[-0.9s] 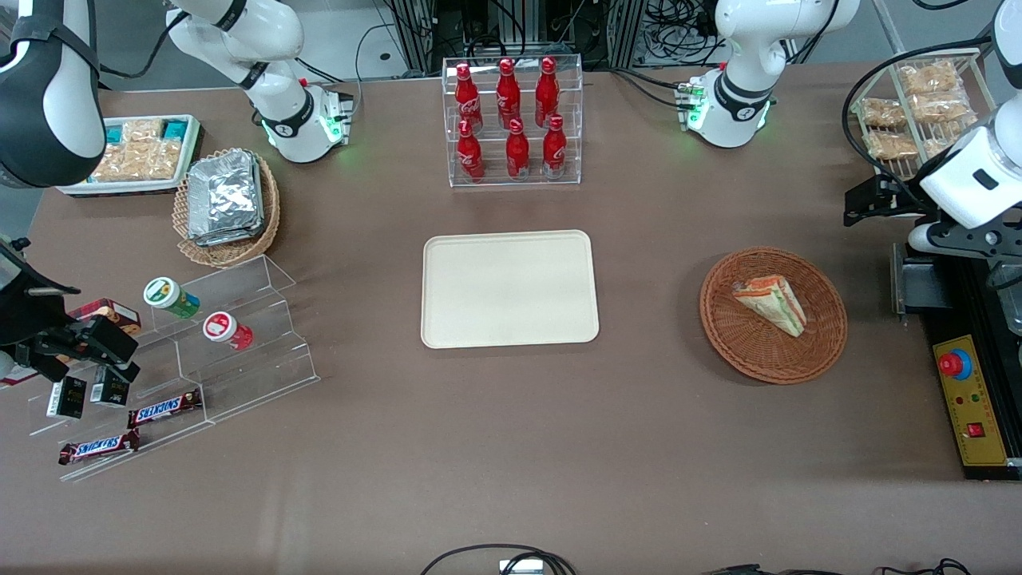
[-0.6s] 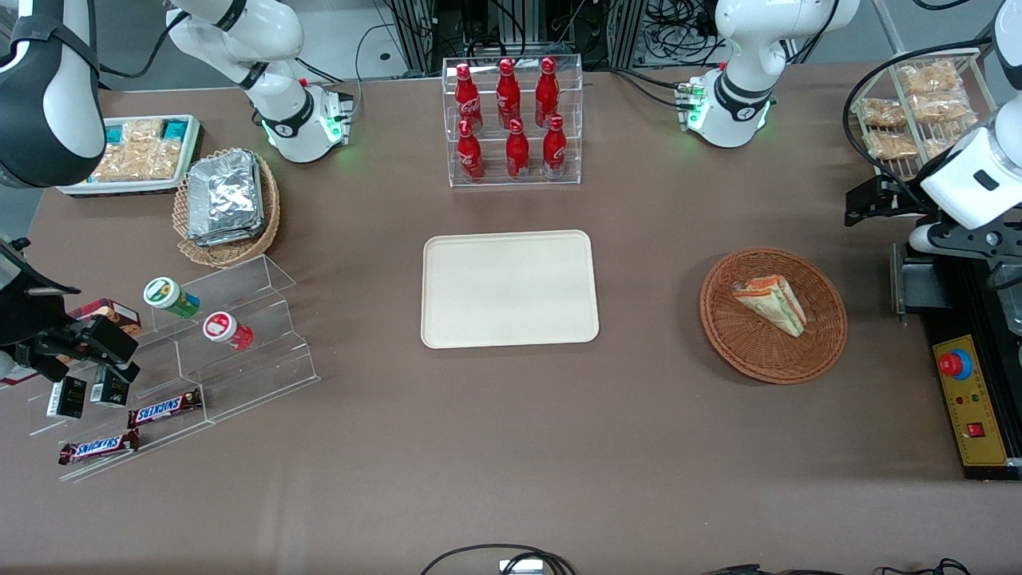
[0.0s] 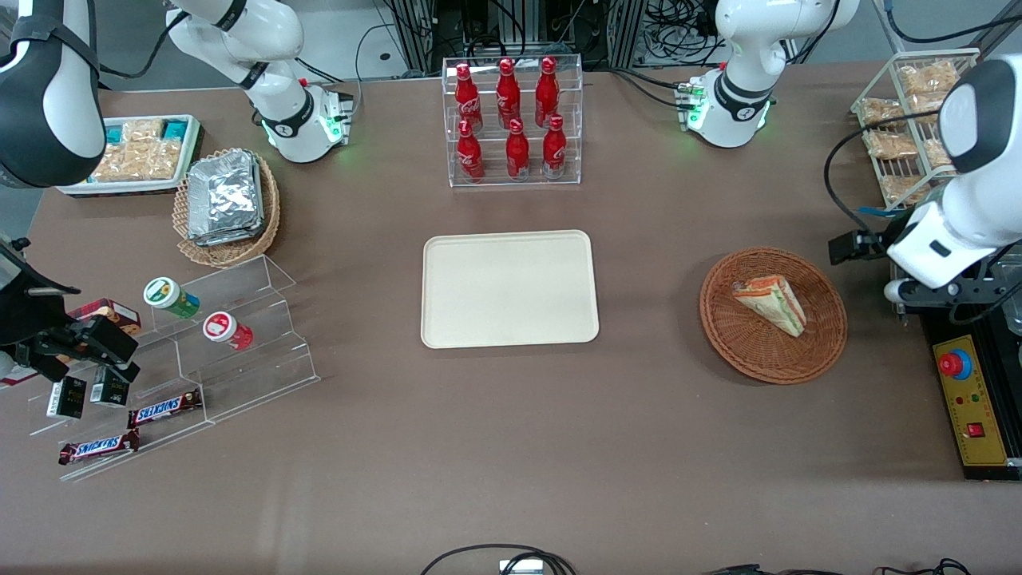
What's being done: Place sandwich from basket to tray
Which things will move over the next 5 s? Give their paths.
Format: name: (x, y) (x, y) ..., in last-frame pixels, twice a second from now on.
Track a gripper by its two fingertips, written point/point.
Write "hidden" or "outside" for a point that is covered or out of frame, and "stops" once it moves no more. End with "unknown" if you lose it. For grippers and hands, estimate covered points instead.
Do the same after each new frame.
wrapped triangular sandwich: (773, 303) (773, 303) (773, 303) (773, 303) (773, 303) (773, 303) (773, 303) (775, 303) (784, 303) (748, 305) (667, 304)
gripper: (835, 259)/(895, 258) (815, 284)/(864, 270) (794, 299)/(830, 273) (780, 304)/(812, 275) (763, 306)/(792, 278) (756, 305)/(784, 277) (756, 305)/(777, 284) (763, 300)/(772, 291) (784, 293)/(791, 287) (736, 294)/(745, 289) (656, 279)/(666, 277)

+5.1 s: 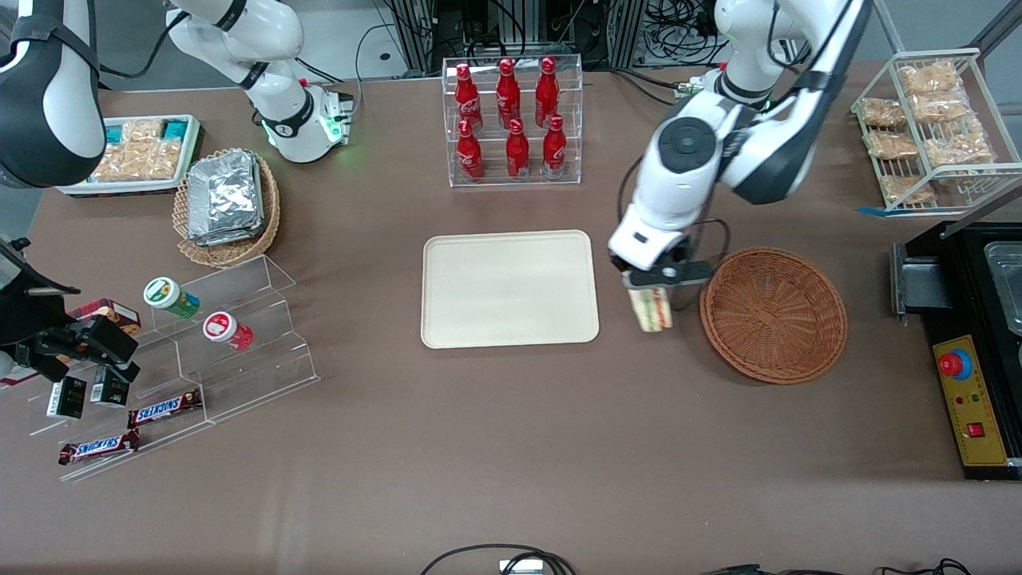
wrapped triangular sandwich: (650, 303) (608, 295) (567, 286) (560, 283) (555, 280) stops
gripper: (638, 275)/(648, 274) (593, 267)/(602, 267) (561, 261)/(568, 262) (551, 265)/(558, 267) (550, 263)/(557, 264) (536, 259)/(565, 261) (534, 273)/(576, 272) (585, 308)/(631, 295) (677, 321)/(724, 296) (734, 307)/(787, 285) (822, 260)/(884, 248)

